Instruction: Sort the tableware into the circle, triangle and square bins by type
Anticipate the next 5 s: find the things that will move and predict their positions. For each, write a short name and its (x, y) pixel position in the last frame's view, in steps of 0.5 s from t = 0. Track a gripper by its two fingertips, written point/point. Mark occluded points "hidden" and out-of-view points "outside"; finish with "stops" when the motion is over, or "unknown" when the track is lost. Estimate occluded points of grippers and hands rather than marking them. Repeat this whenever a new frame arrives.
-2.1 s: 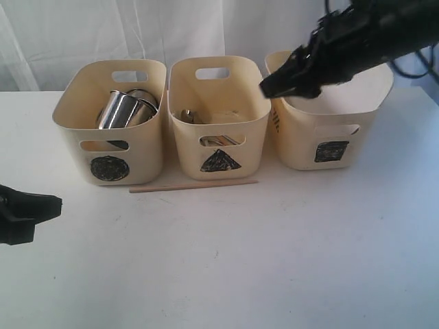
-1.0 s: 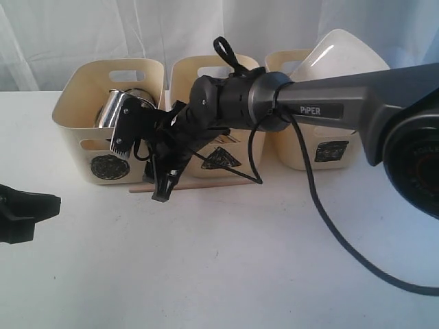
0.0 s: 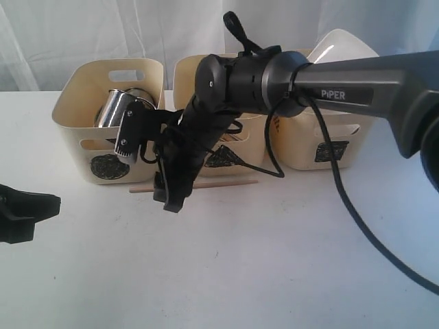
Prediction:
cream bin with triangle mark: (223, 114) (223, 114) (223, 114) (223, 114) (226, 113) (230, 110) stops
right gripper: (171, 210)/(159, 199) (167, 224)/(155, 210) (164, 229)/(155, 214) (163, 220)/(159, 209) (167, 217)/(166, 208) (175, 218)/(174, 209) (181, 226)/(180, 217) (178, 218)/(178, 209) (173, 215)/(172, 206) (180, 225)/(180, 216) (180, 223)/(180, 214)

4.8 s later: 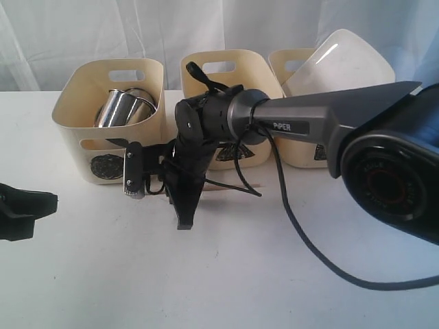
wooden chopstick: (196, 190) (195, 190) (195, 192) (197, 213) (203, 233) (204, 236) (204, 236) (204, 236) (204, 236) (205, 245) (207, 236)
left gripper: (56, 208)/(58, 198) (56, 208)/(58, 198) (56, 208)/(58, 198) (56, 208)/(58, 198) (74, 227)/(76, 216) (90, 209)/(94, 196) (123, 239)/(130, 228) (152, 248)/(160, 243) (154, 265)/(159, 259) (147, 268)/(154, 264) (137, 259)/(148, 254)
right gripper: (184, 228)/(183, 219) (175, 215)/(175, 206) (176, 217)/(176, 209) (189, 232)/(182, 216) (172, 213)/(164, 201) (196, 258)/(188, 247) (264, 328)/(250, 324) (302, 328)/(288, 328) (302, 328)/(288, 328) (313, 328)/(298, 328) (349, 328)/(333, 328)

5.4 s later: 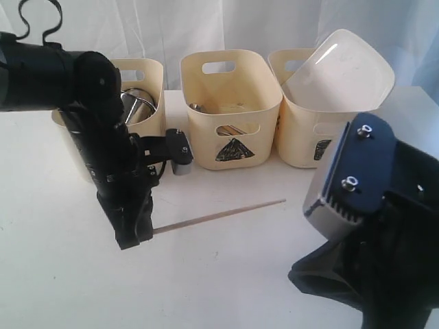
wooden chopstick: (209, 218) (231, 118) (226, 16) (228, 45) (230, 120) stops
left gripper: (128, 247)/(142, 240) (165, 182)/(173, 176) (235, 82)/(239, 73) (241, 88)/(246, 78) (242, 96)/(245, 87) (172, 134)/(177, 121) (90, 175)/(93, 160) (26, 203)/(26, 188) (23, 202)/(23, 187) stops
right gripper: (391, 328)/(374, 328) outside outside outside outside outside outside (381, 328)/(364, 328) outside outside outside

